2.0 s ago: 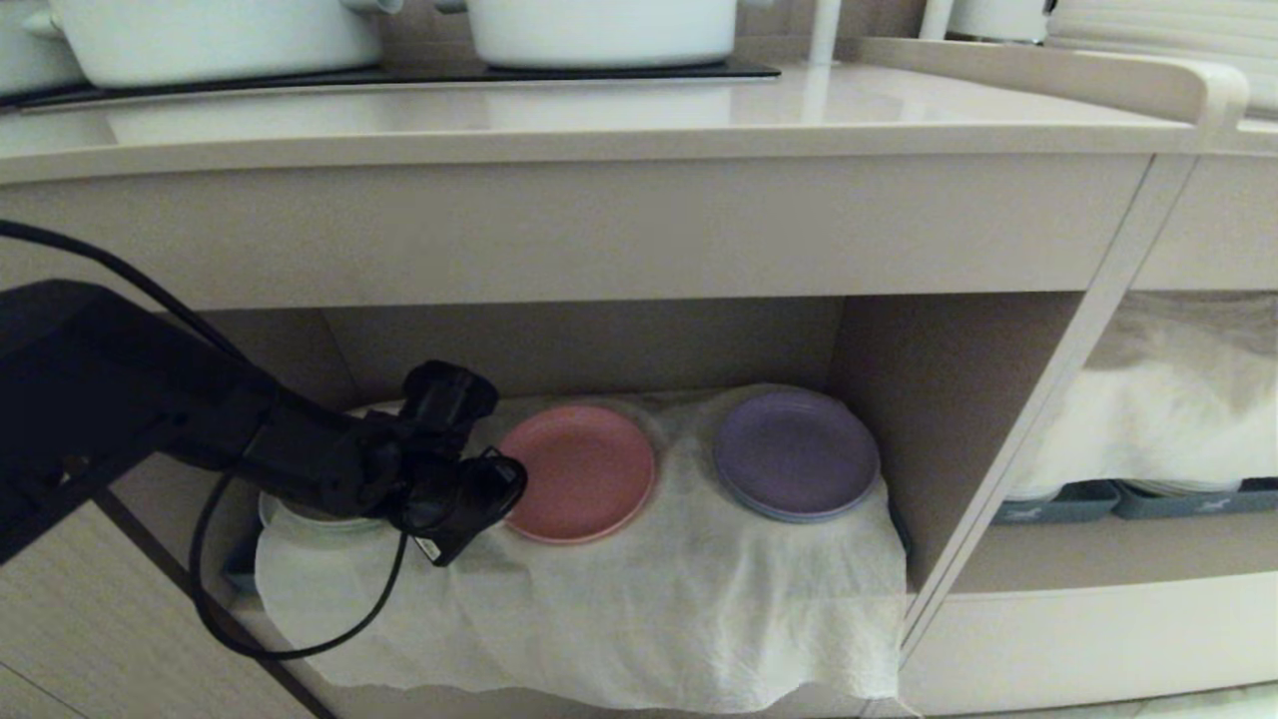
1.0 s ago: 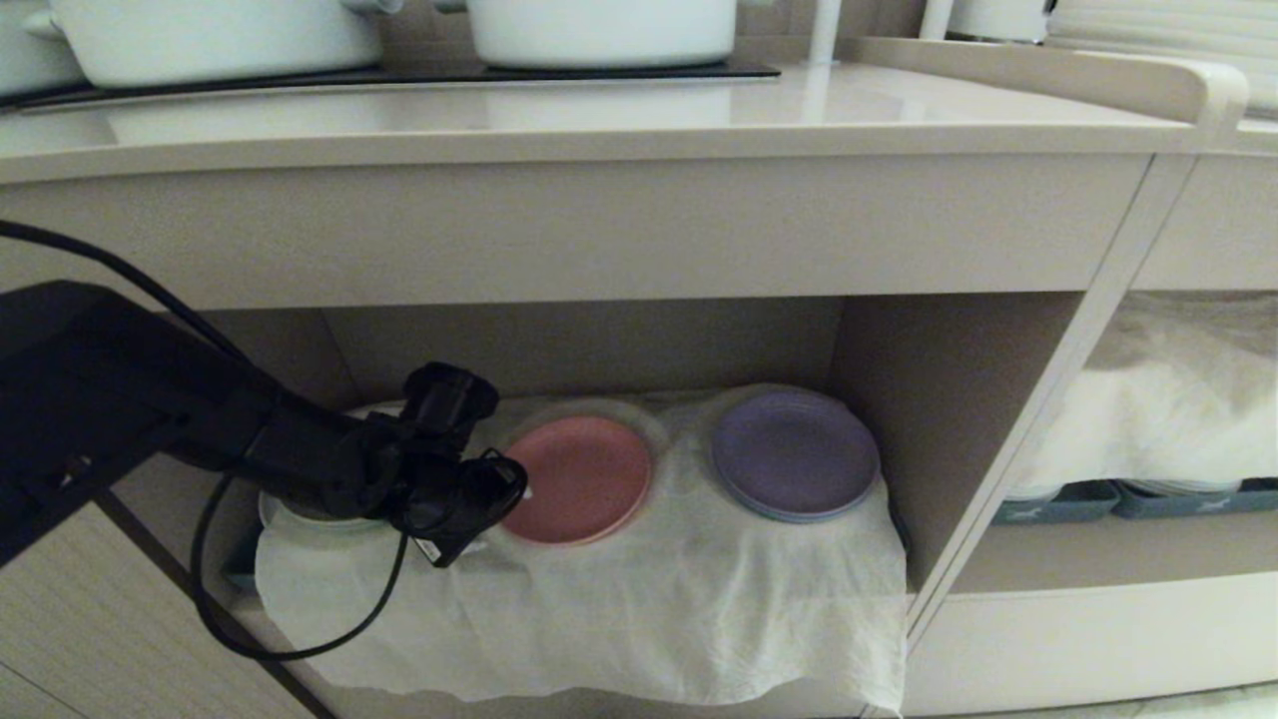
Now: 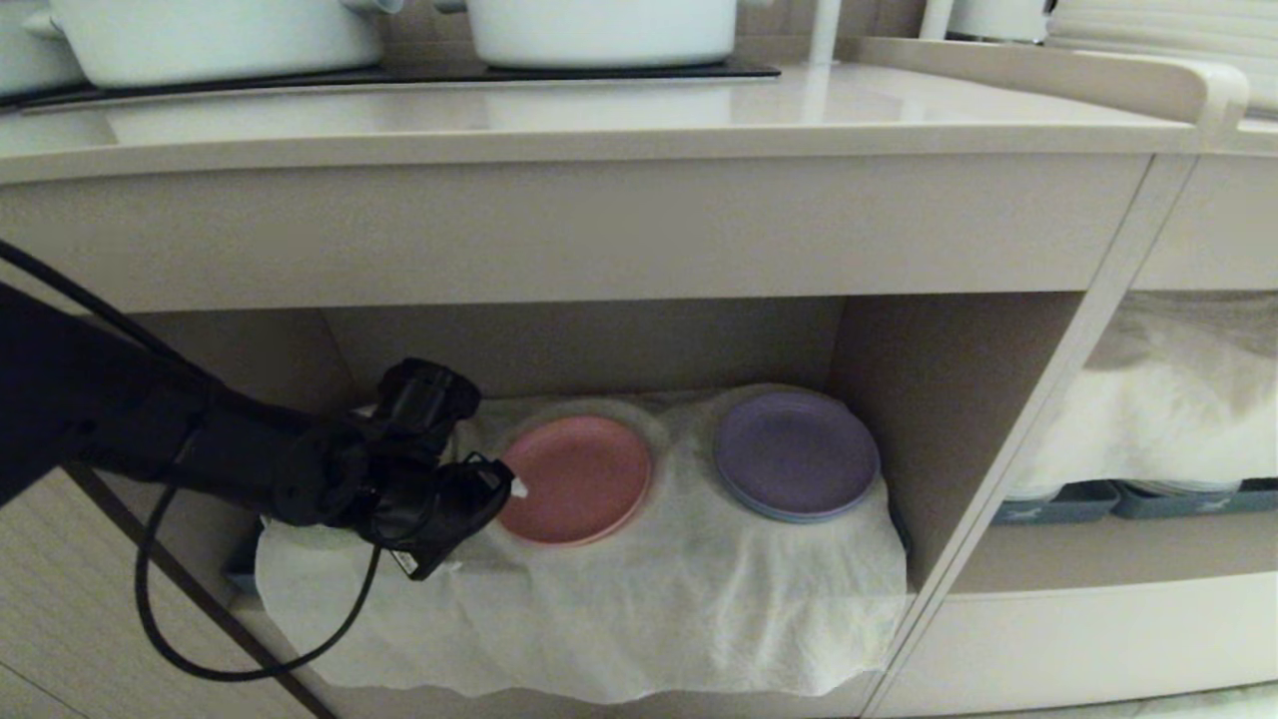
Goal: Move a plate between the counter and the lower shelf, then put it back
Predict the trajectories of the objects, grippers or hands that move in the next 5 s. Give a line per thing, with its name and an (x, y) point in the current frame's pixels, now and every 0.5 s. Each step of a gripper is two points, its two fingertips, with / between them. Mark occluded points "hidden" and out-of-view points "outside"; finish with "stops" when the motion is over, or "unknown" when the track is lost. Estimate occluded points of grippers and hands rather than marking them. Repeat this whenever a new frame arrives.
robot's left gripper: (458, 563)/(523, 493) (440, 586)/(513, 509) (434, 591)/(485, 538) (432, 603)/(434, 601) (378, 670)/(381, 668) (295, 689)/(299, 686) (190, 677)/(195, 675) (147, 657)/(152, 657) outside outside outside

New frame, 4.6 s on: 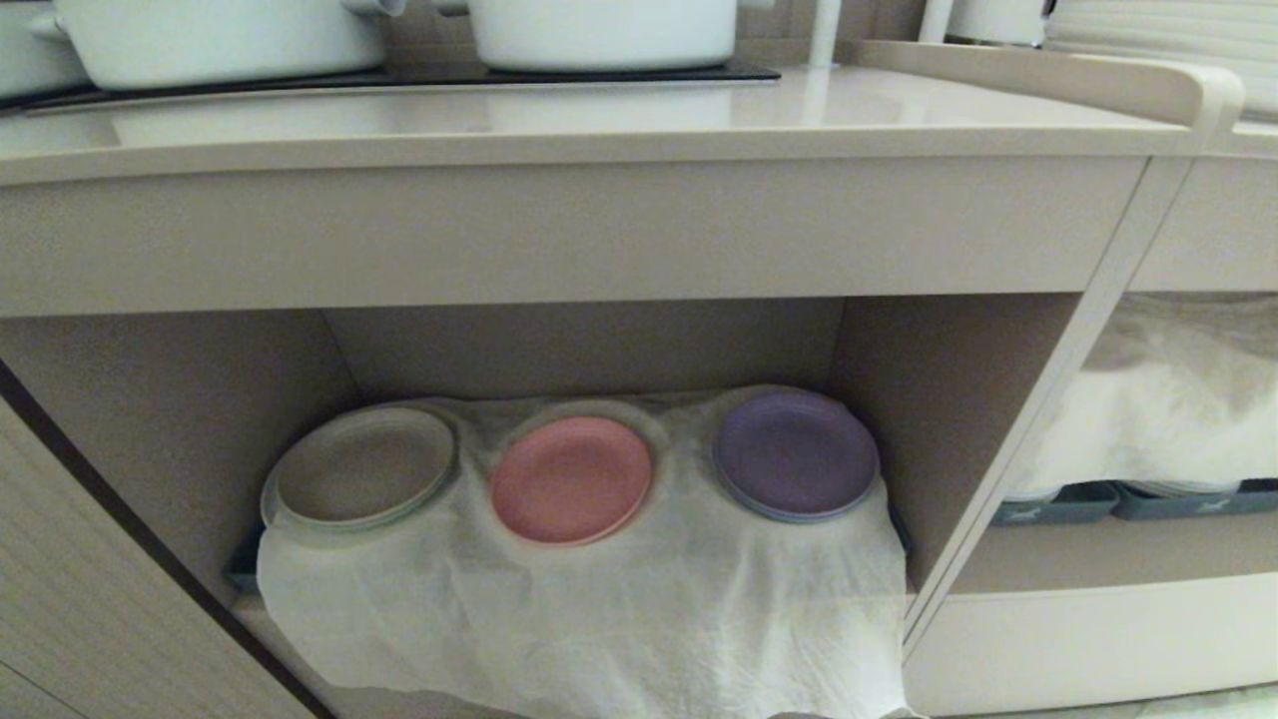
robot's left gripper: outside outside outside outside outside outside outside outside (100, 712)/(104, 714) (221, 639)/(225, 640) (372, 603)/(375, 602)

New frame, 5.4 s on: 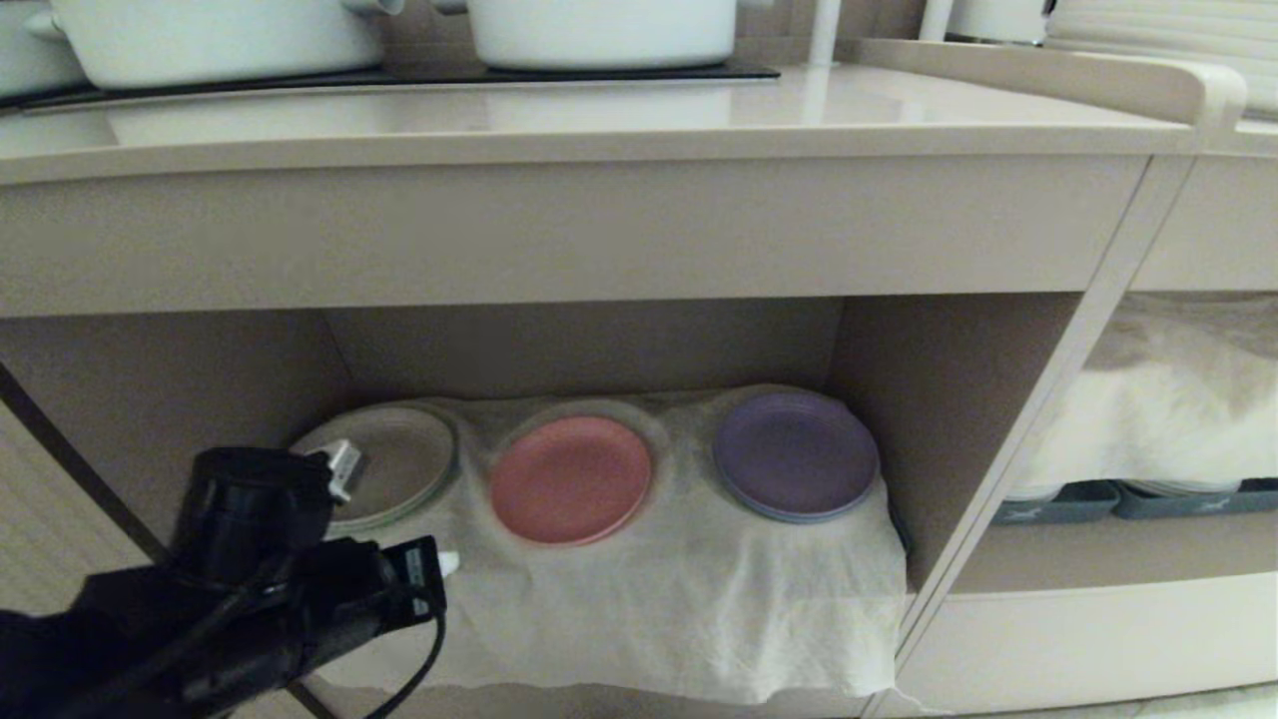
robot's left gripper: (451, 563)/(454, 562) (480, 549)/(483, 548) (488, 556)/(490, 554) (489, 553)/(513, 538) (479, 553)/(537, 516) (478, 560)/(547, 515) (484, 555)/(557, 509) (492, 544)/(566, 498) (498, 539)/(571, 493) (499, 541)/(572, 494) (513, 533)/(558, 505)

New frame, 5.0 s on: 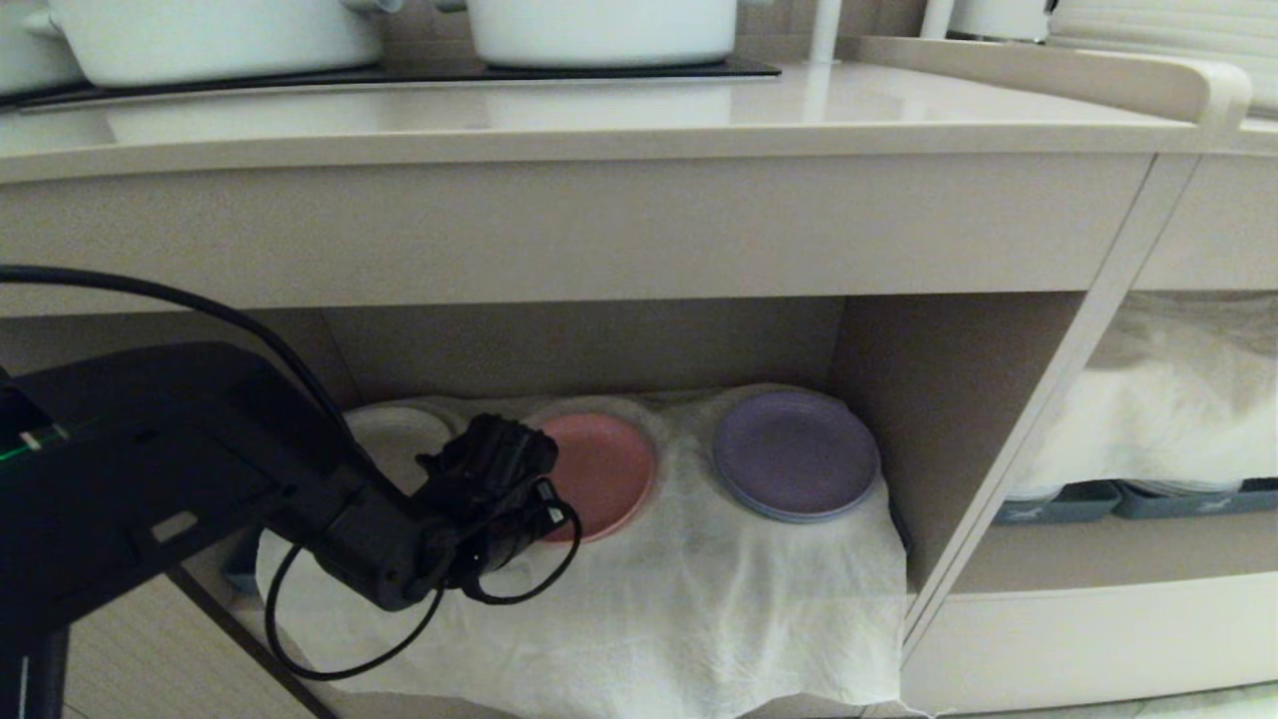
pink plate: (575, 475) (599, 487) (604, 500) (595, 509) (585, 514) (573, 516) (555, 534) (538, 554) (524, 573) (497, 597) (453, 626)
robot's left gripper: (513, 533)/(558, 505) (534, 523)/(536, 521) (528, 526)/(530, 524) (514, 537)/(517, 535) (500, 541)/(503, 539) (485, 542)/(488, 540) (459, 565)/(462, 563) (430, 583)/(433, 580) (413, 596)/(417, 593) (377, 614)/(381, 612) (315, 658)/(321, 655)

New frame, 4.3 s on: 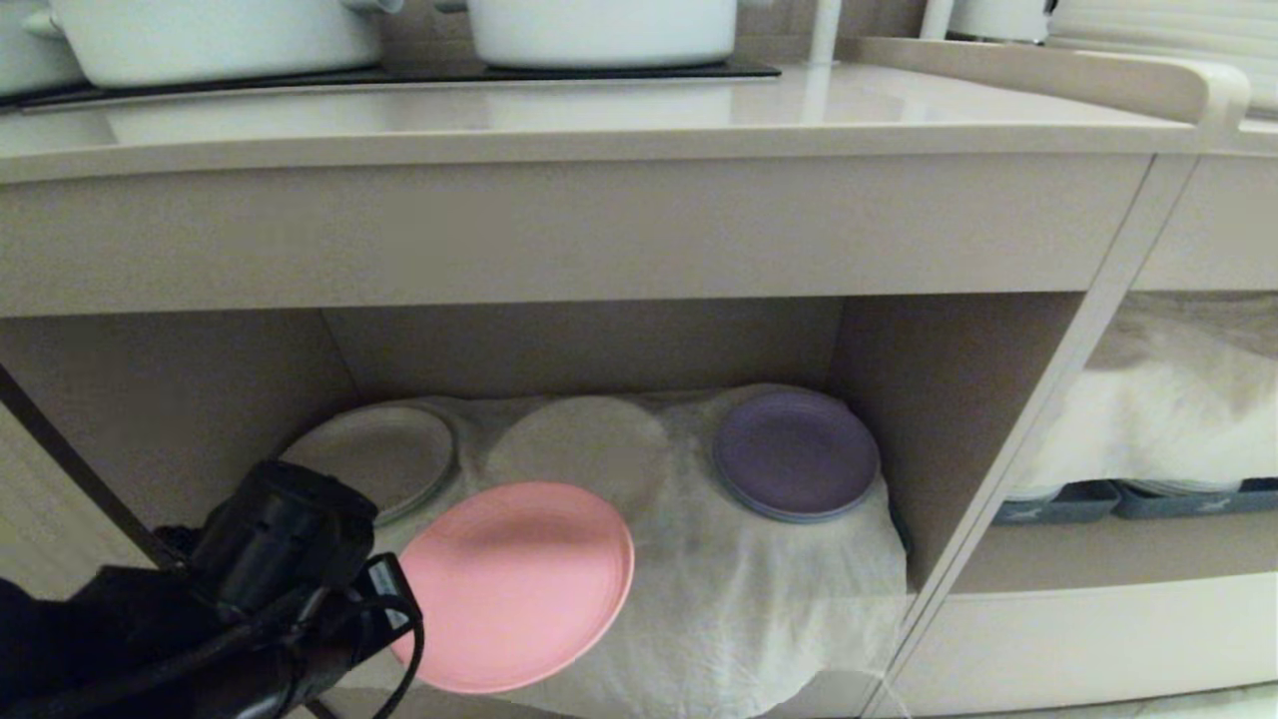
pink plate: (511, 587) (467, 616) (427, 644) (417, 665) (410, 684) (393, 693) (379, 699) (379, 698) (379, 696) (392, 688) (410, 698)
robot's left gripper: (392, 609)/(396, 607) (332, 647)/(337, 644) (285, 683)/(290, 679) (279, 698)/(284, 695) outside outside outside outside outside outside outside

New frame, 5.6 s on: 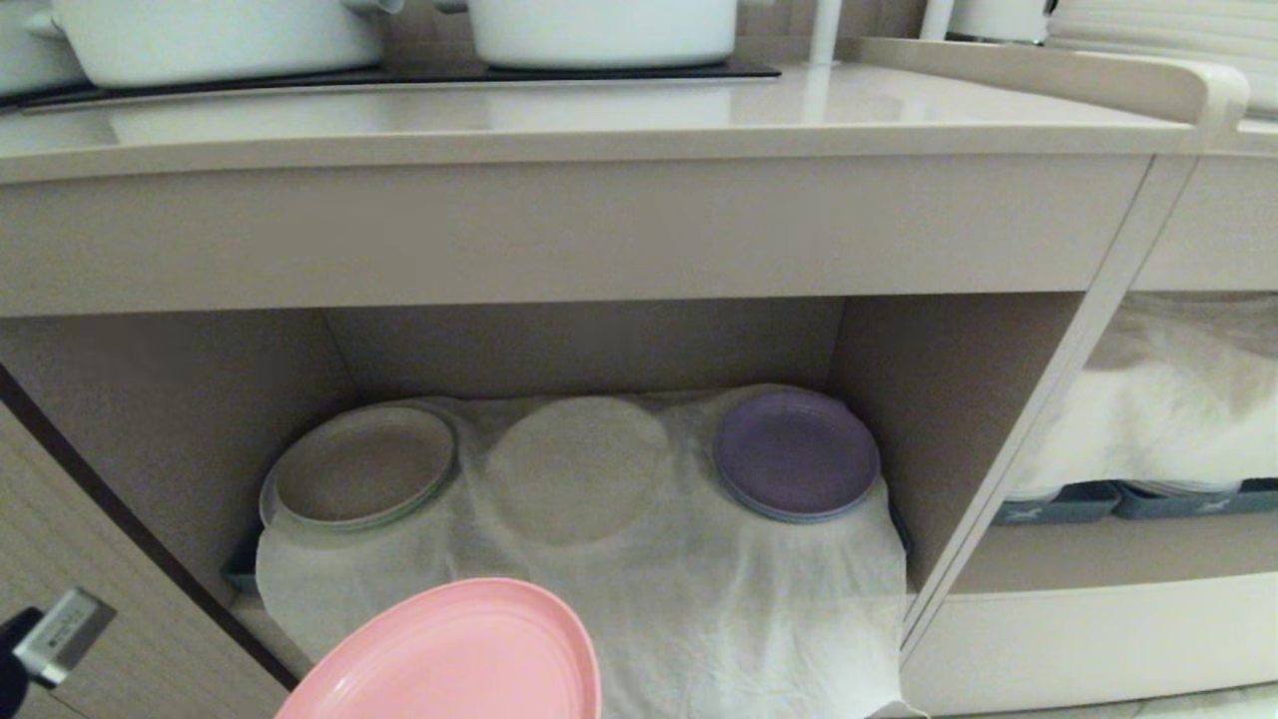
pink plate: (429, 717) (427, 717) (427, 717) (426, 715) (423, 717) (421, 711) (422, 709) (423, 705) (423, 703) (429, 694) (452, 672)
robot's left gripper: outside outside outside outside outside outside outside outside outside outside (290, 702)/(295, 699)

